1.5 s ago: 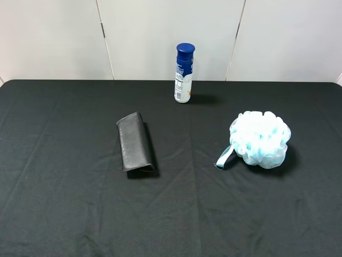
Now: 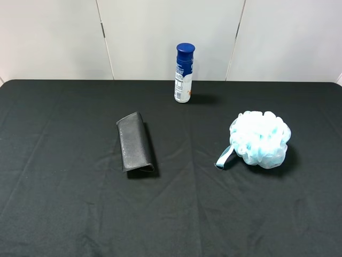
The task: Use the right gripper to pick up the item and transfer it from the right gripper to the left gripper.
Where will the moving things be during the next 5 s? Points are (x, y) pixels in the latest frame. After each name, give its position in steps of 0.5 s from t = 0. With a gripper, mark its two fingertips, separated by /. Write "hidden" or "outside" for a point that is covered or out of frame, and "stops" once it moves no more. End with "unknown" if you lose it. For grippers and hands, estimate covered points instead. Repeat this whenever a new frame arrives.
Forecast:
light blue bath pouf: (259, 140) (258, 140) (258, 141) (256, 140) (262, 112) (255, 95) (216, 93) (199, 92) (198, 91) (202, 91) (206, 92)
right gripper: outside outside (244, 148)/(269, 138) (252, 142)/(257, 136) (262, 106)/(266, 102) (263, 88)/(258, 84) (227, 87)/(221, 83) (212, 86)/(206, 81) (212, 83)/(205, 78) (215, 82)/(209, 77) (223, 86)/(202, 80)
left gripper: outside outside outside outside outside outside outside outside (206, 114)/(181, 80) (206, 109)/(196, 94) (207, 108)/(202, 100)

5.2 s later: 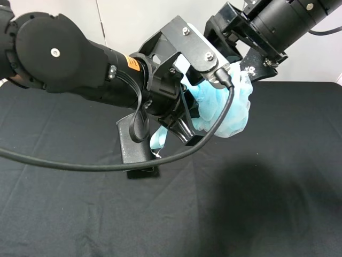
light blue bath pouf: (209, 95) (165, 79) (120, 64) (95, 59) (90, 62) (89, 64) (87, 66) (78, 75) (68, 88) (66, 94) (62, 97)
right gripper: (234, 92)/(192, 84) (242, 91)/(216, 82) (251, 90)/(240, 81) outside outside outside outside outside outside outside outside
left gripper: (207, 109)/(203, 101) (163, 94)/(159, 85) (118, 78)/(115, 70) (93, 74)/(90, 65) (88, 76)/(84, 67) (87, 78)/(84, 69) (85, 80)/(82, 72) (77, 88)/(75, 79) (65, 99)/(66, 91) (61, 105)/(63, 97) (57, 106)/(59, 99)

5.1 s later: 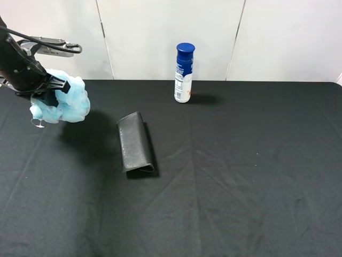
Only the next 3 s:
light blue bath pouf: (61, 97) (85, 105) stops
left gripper: (56, 107)/(59, 99) (27, 96)/(68, 100) (0, 72)/(26, 74) outside outside outside outside

